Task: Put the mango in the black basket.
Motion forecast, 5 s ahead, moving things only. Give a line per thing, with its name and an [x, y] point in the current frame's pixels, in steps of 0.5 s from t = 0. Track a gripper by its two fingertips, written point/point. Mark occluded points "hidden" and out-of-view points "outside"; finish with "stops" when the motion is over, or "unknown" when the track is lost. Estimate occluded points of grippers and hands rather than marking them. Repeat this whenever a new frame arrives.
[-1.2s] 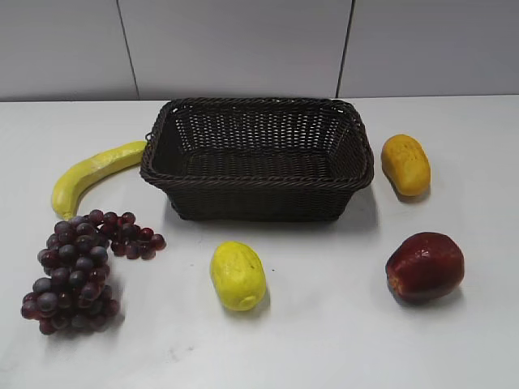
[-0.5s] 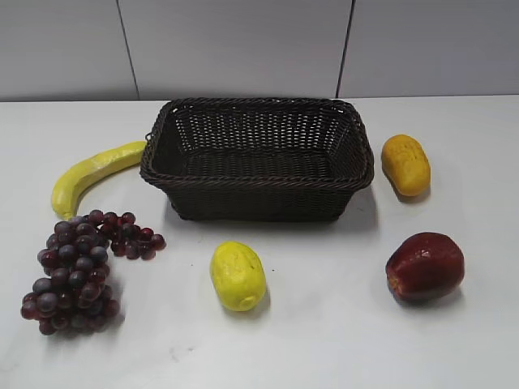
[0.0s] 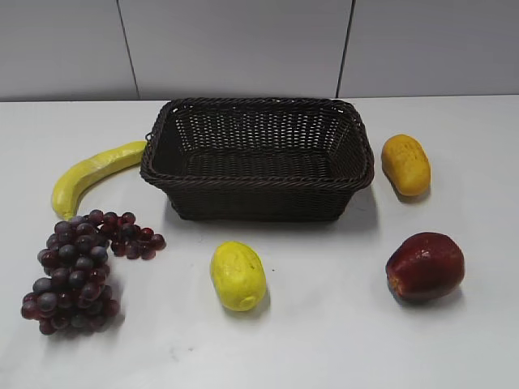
orange mango: [406, 165] [406, 165] [406, 165] [406, 165] [406, 165] [406, 165] [412, 160] [403, 120] [350, 94] [303, 135] [299, 154]
robot's right gripper: outside outside outside [439, 100]/[486, 100] [397, 141]/[439, 138] [384, 161]/[423, 159] [385, 165]/[420, 164] [395, 107]/[432, 104] [306, 89]/[342, 82] [279, 151]/[311, 141] [277, 162]/[312, 152]

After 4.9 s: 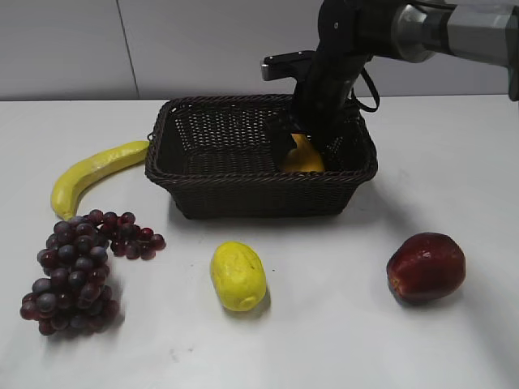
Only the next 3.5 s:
robot's right gripper: [275, 161]/[310, 151] [299, 88]/[335, 75] outside outside outside stops

